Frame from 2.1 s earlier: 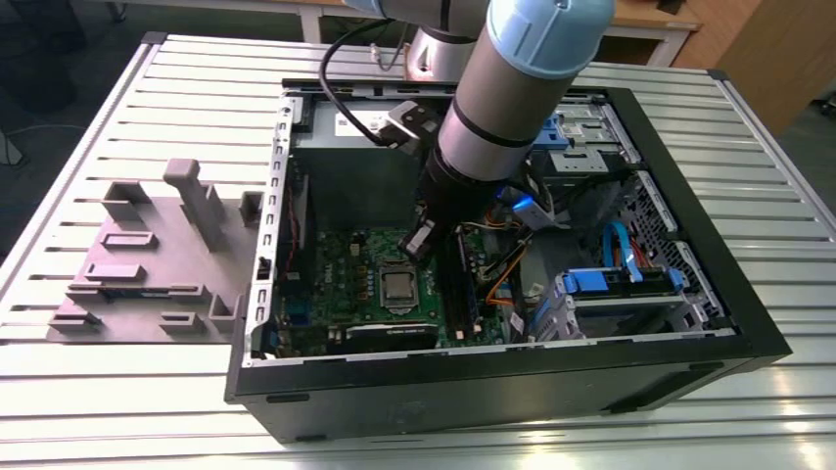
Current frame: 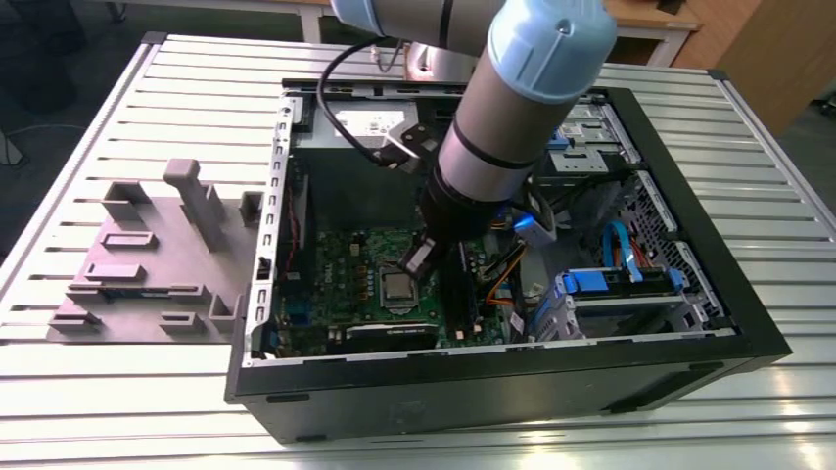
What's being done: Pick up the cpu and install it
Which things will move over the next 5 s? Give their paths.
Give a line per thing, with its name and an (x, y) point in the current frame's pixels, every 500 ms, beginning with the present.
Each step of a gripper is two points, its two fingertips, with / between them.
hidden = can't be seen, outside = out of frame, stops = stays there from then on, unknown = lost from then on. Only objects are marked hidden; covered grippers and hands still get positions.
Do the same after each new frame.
gripper: (425, 285)/(425, 285) (425, 287)/(425, 288) (425, 290)/(425, 290) (425, 293)/(425, 294) (425, 295)/(425, 296) (425, 296)/(425, 296) (425, 299)/(425, 299) stops

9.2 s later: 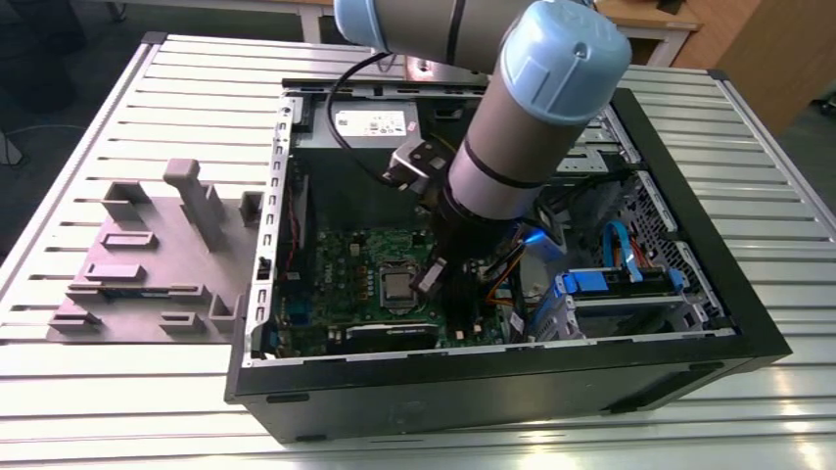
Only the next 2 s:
gripper: (434, 300)/(434, 300) (435, 293)/(435, 294) (434, 291)/(434, 291) (422, 291)/(422, 291) (422, 284)/(422, 284)

